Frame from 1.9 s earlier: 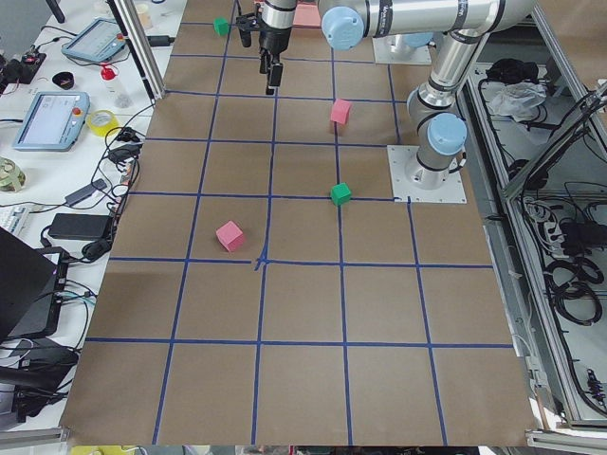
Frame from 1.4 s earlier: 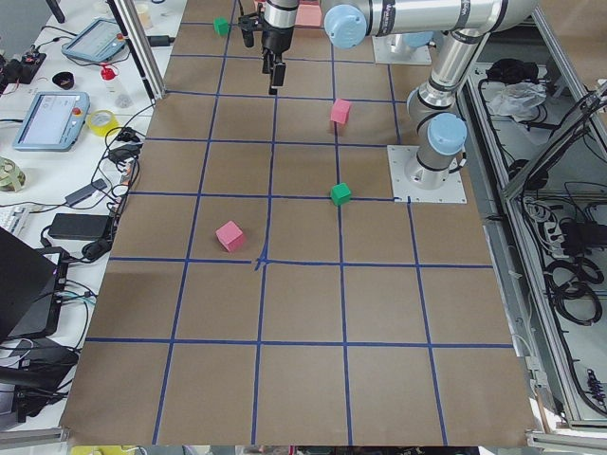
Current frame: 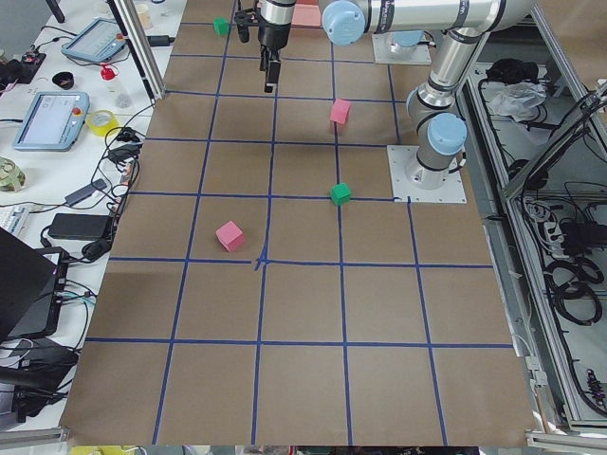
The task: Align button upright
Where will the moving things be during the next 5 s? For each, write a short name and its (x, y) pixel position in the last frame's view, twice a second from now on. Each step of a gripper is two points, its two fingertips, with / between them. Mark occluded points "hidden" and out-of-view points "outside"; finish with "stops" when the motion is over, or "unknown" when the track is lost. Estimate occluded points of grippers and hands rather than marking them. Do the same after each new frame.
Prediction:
robot's left gripper: (268, 94)/(263, 74) (269, 91)/(264, 71) (272, 92)/(267, 72) (272, 95)/(266, 75) (270, 87)/(266, 65) (274, 80)/(272, 60) stops

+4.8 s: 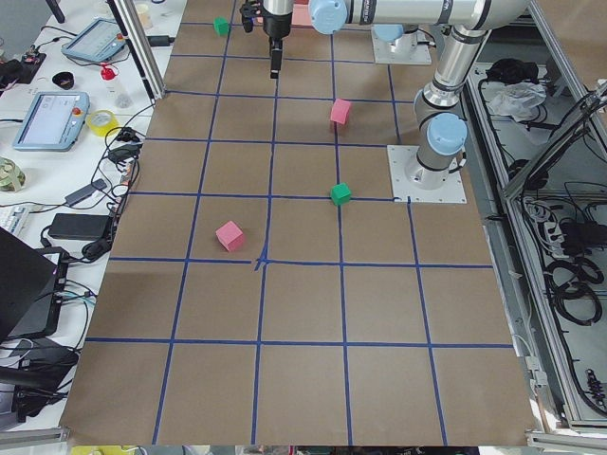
robot's right gripper: outside (297, 1)/outside (296, 1)/outside (296, 2)/outside (294, 6)/outside (293, 8)/outside (294, 9)/outside (295, 9)/outside stops

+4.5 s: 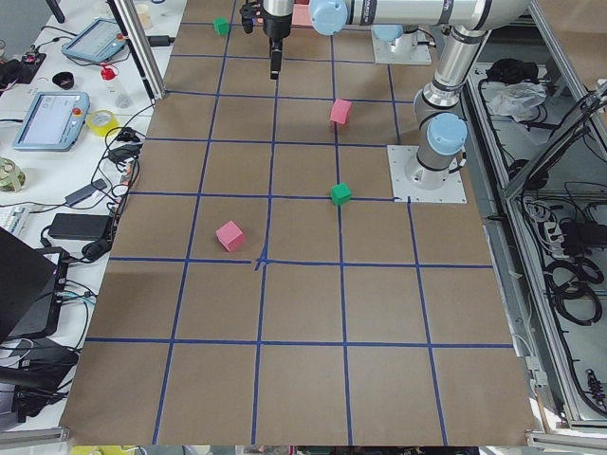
yellow-capped push button: hidden hidden hidden hidden hidden hidden (274, 55) (275, 71) (277, 92) stops
robot's right gripper: (297, 9)/(298, 1) (298, 6)/(298, 1) (297, 2)/outside outside outside (270, 1)/outside (271, 45)/(273, 39) (271, 82)/(273, 76) (273, 98)/(274, 92) stops

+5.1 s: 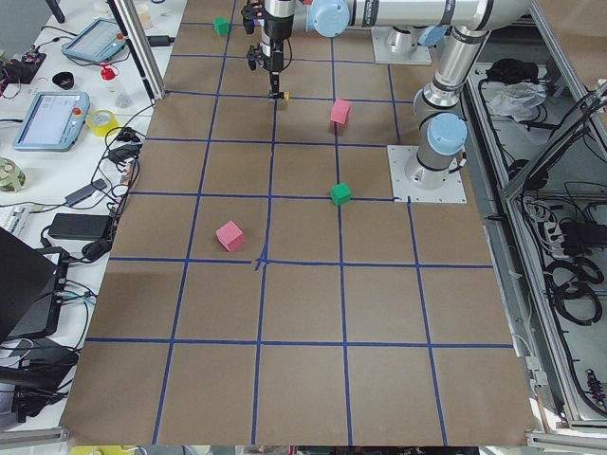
robot's left gripper: (275, 81)/(274, 62) (275, 80)/(274, 61) (274, 79)/(274, 61) (272, 79)/(273, 61) (273, 80)/(274, 62) (274, 79)/(274, 61) (271, 74)/(272, 56) (270, 77)/(271, 59) (277, 91)/(277, 74) (280, 100)/(279, 84) (283, 107)/(281, 92)
robot's right gripper: (276, 98)/(276, 91) (276, 98)/(276, 92) (278, 99)/(278, 93) (279, 100)/(278, 93) (279, 100)/(278, 92) (275, 90)/(273, 77) (280, 54)/(278, 40) (295, 16)/(293, 2) outside outside outside

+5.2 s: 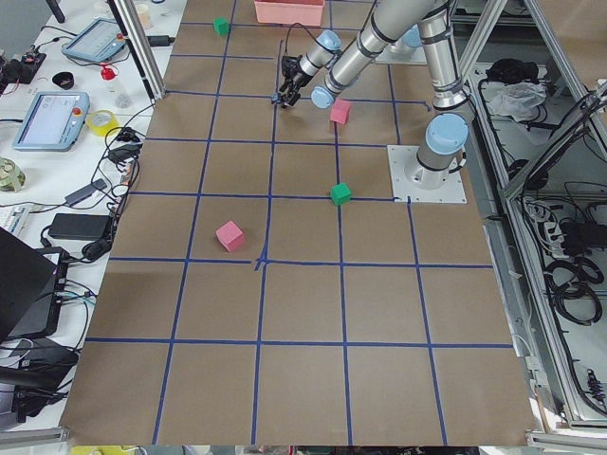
yellow-capped push button: (282, 99) (278, 95) (273, 92) (259, 92) hidden hidden hidden hidden hidden hidden hidden
robot's left gripper: (283, 108)/(282, 93) (281, 104)/(280, 96) (273, 97)/(273, 90) (261, 97)/(260, 89) (263, 89)/(258, 81) (272, 83)/(263, 78) (271, 86)/(261, 83) (277, 93)/(268, 90) (278, 96)/(269, 93) (275, 90)/(254, 82) (265, 77)/(244, 65)

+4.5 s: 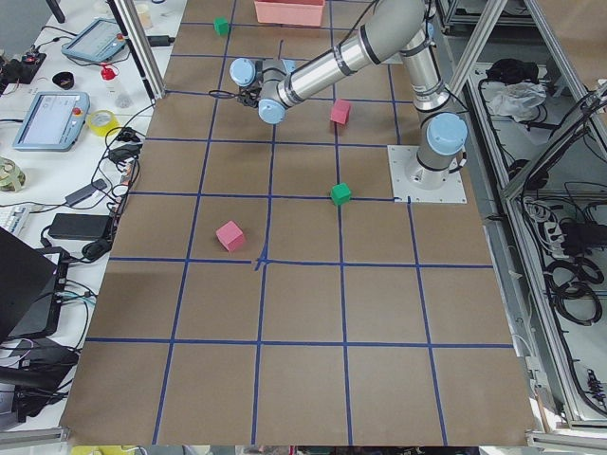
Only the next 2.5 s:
robot's left gripper: (274, 89)/(254, 82) (265, 77)/(244, 65) (267, 67)/(249, 49) (277, 66)/(268, 45) (274, 76)/(273, 56) (270, 70)/(271, 50)

